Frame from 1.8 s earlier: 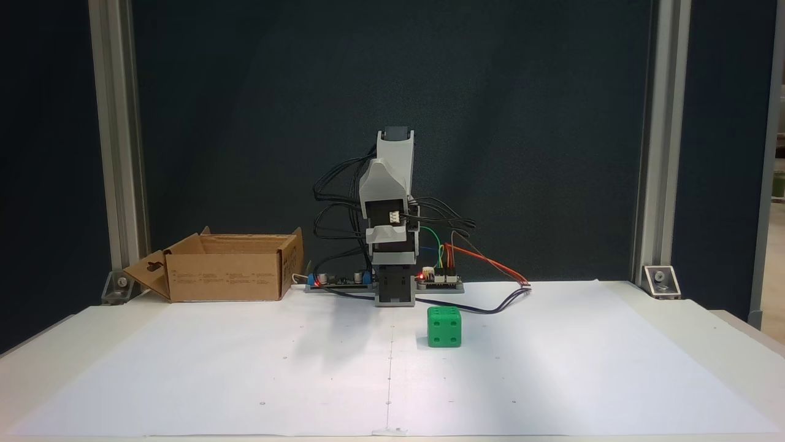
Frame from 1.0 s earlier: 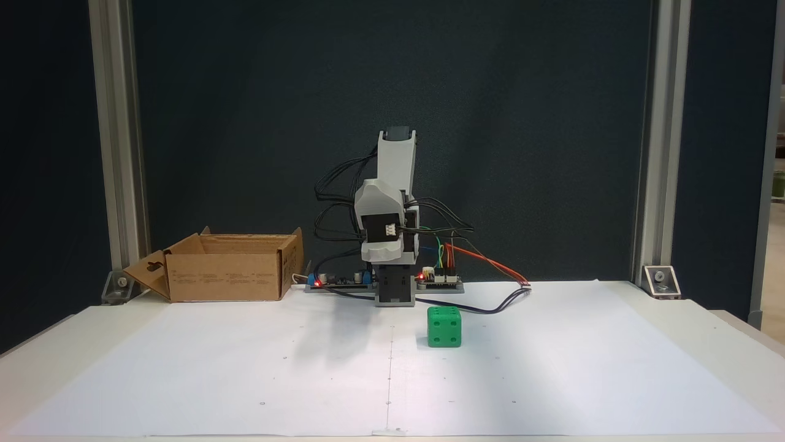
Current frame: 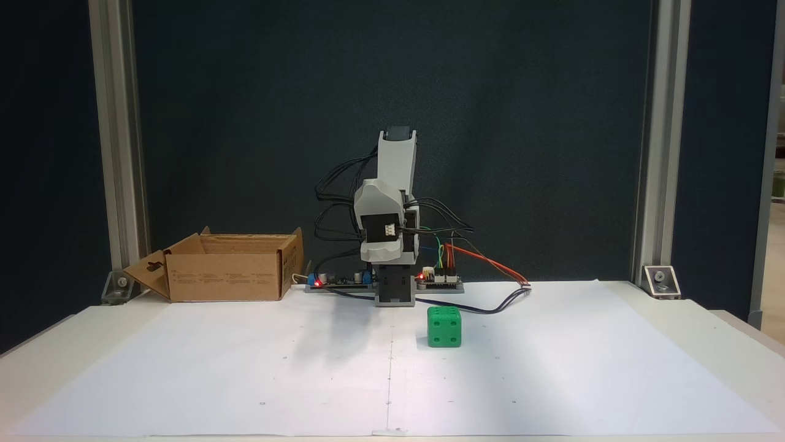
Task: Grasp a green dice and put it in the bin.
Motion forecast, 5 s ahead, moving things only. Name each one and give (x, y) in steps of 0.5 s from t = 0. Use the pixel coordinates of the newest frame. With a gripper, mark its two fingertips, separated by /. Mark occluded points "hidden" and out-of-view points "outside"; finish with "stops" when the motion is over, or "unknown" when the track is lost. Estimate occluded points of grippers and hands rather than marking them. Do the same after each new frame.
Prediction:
grey robot gripper: (370, 182)/(373, 199) (369, 182)/(371, 199) (369, 192)/(373, 241) (371, 211)/(377, 267) (374, 231)/(381, 265) (390, 217)/(397, 234) (419, 228)/(420, 231) (441, 240)/(437, 237) (444, 254)/(439, 253) (442, 277)/(437, 275) (445, 287)/(439, 284)

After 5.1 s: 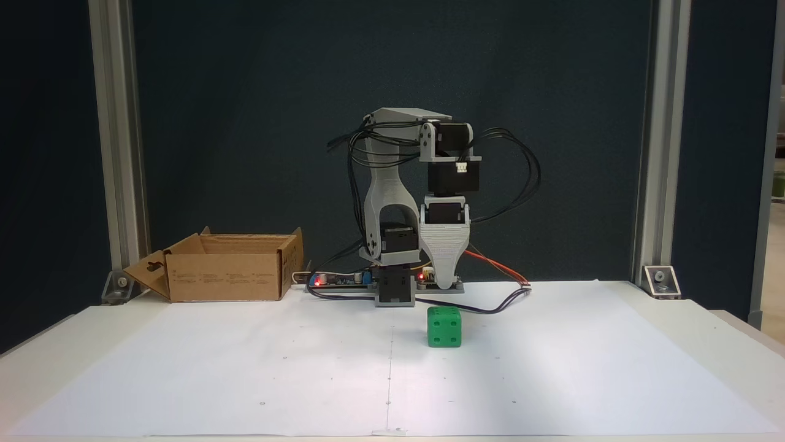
green dice: (444, 327) (444, 327) (444, 327) (444, 327) (444, 327) (444, 327) (443, 325) (432, 273) (351, 225) (282, 215) hidden
grey robot gripper: (445, 289)/(439, 285) (444, 305)/(439, 299) (443, 321)/(438, 312) (441, 332)/(437, 321) (438, 340)/(436, 326) (435, 348)/(435, 331) (438, 347)/(435, 333) (423, 292)/(424, 281) (331, 239)/(357, 238) (261, 223)/(295, 229) (217, 248)/(257, 256)

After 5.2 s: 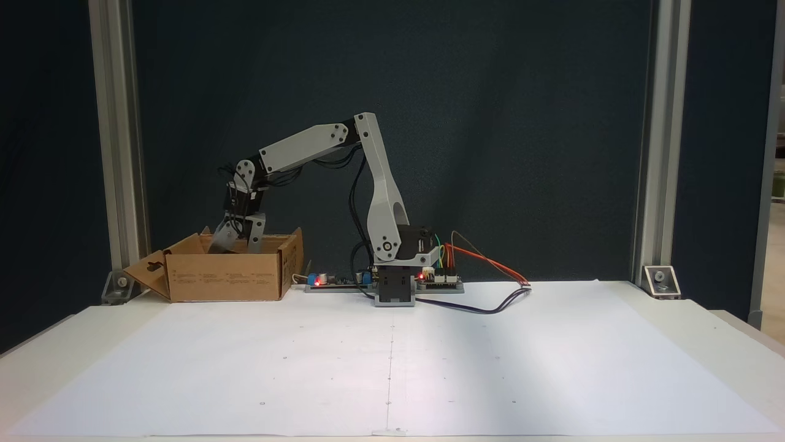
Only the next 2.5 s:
grey robot gripper: (206, 269)/(249, 276) (182, 207)/(223, 231) (236, 141)/(274, 202) (396, 227)/(399, 277) (367, 255)/(375, 312) (362, 211)/(369, 284)

